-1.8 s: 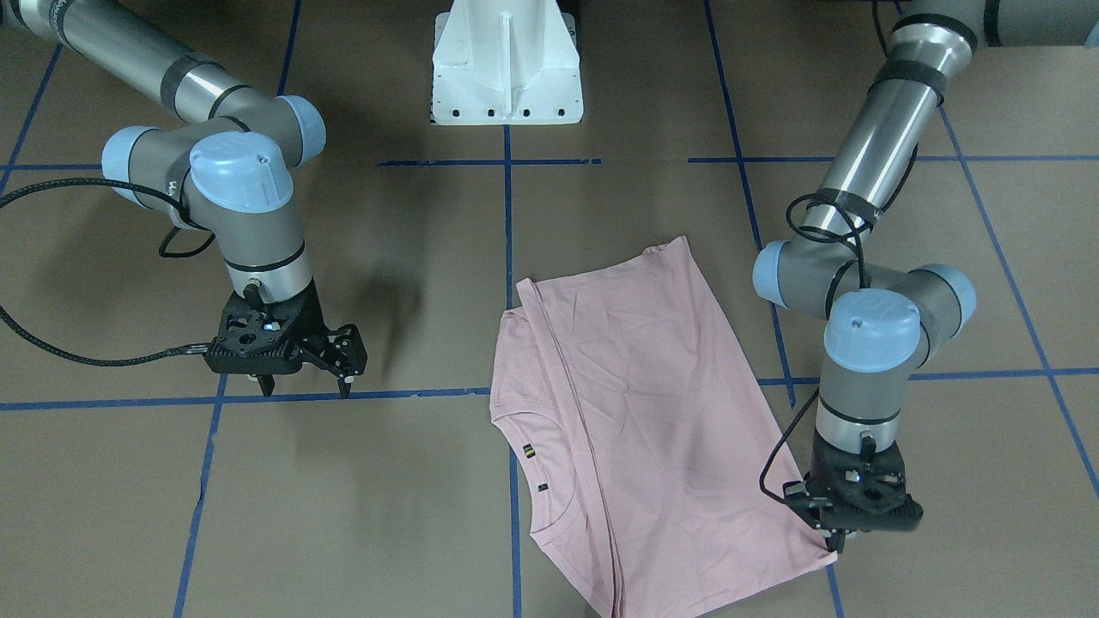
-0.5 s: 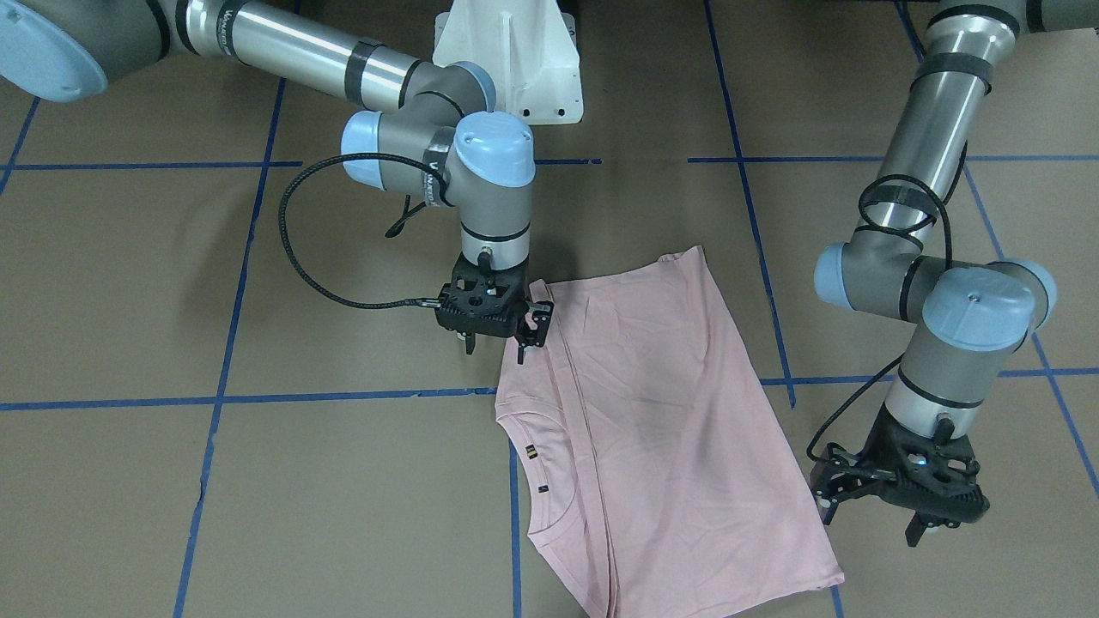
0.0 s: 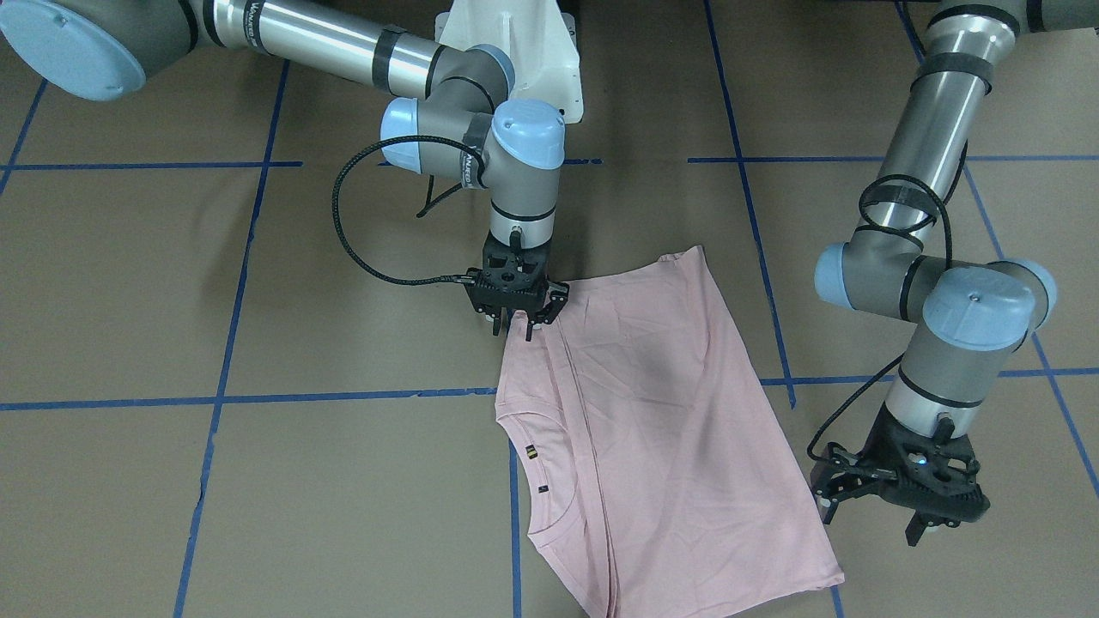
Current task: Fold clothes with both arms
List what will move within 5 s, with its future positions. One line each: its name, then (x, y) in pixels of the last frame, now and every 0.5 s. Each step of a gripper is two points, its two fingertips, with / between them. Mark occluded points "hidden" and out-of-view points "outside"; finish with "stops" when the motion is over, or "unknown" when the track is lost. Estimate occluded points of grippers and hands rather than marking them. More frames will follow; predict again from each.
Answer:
pink T-shirt: (649, 446) (649, 446) (649, 446) (644, 443) (625, 430) (602, 410) (571, 377) (541, 344) stops
robot's left gripper: (906, 540)/(828, 519) (904, 538)/(826, 518) (905, 534)/(828, 514) (906, 529)/(829, 509) (904, 526)/(826, 505) (902, 523)/(824, 504) (901, 523)/(823, 503) (890, 519)/(813, 498) (796, 430)/(730, 414) (725, 283)/(673, 268) (670, 186)/(620, 180)
robot's right gripper: (530, 337)/(500, 333) (528, 337)/(500, 333) (523, 335)/(507, 332) (521, 332)/(514, 331) (512, 331)/(511, 331) (458, 272)/(457, 272) (442, 216)/(441, 216) (456, 202)/(425, 200) (468, 189)/(411, 187) stops

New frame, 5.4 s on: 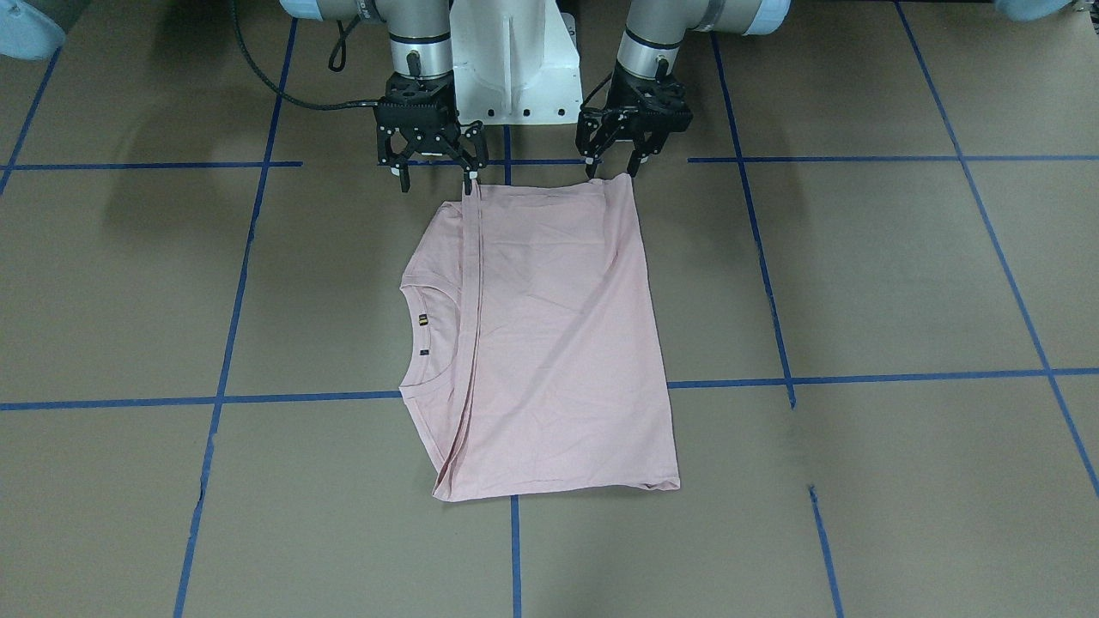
robot's left gripper: (633, 174)/(587, 174) (628, 187)/(595, 188) (635, 192)/(602, 193) (639, 191)/(606, 193) (620, 190)/(616, 190) stops
robot's right gripper: (467, 194)/(409, 193) (466, 195)/(409, 193) (465, 195)/(408, 193) (465, 195)/(408, 194) (463, 197)/(406, 195) (466, 199)/(411, 196) (470, 211)/(432, 207) (477, 218)/(442, 214) (479, 213)/(447, 208) stops

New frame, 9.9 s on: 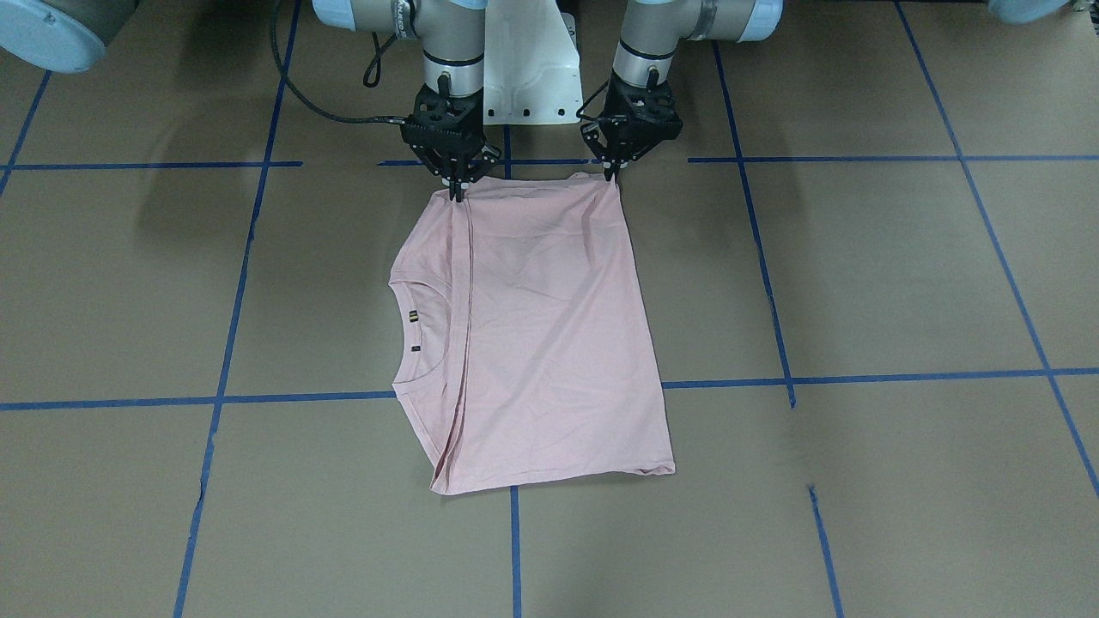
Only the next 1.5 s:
pink T-shirt: (531, 335) (524, 296) (517, 258) (512, 241)
robot's left gripper: (610, 179)/(609, 179) (604, 99)/(603, 98) (612, 50)/(611, 49) (608, 136)/(607, 136)
robot's right gripper: (458, 198)/(456, 198) (435, 133)/(433, 133) (418, 97)/(415, 97) (430, 159)/(428, 159)

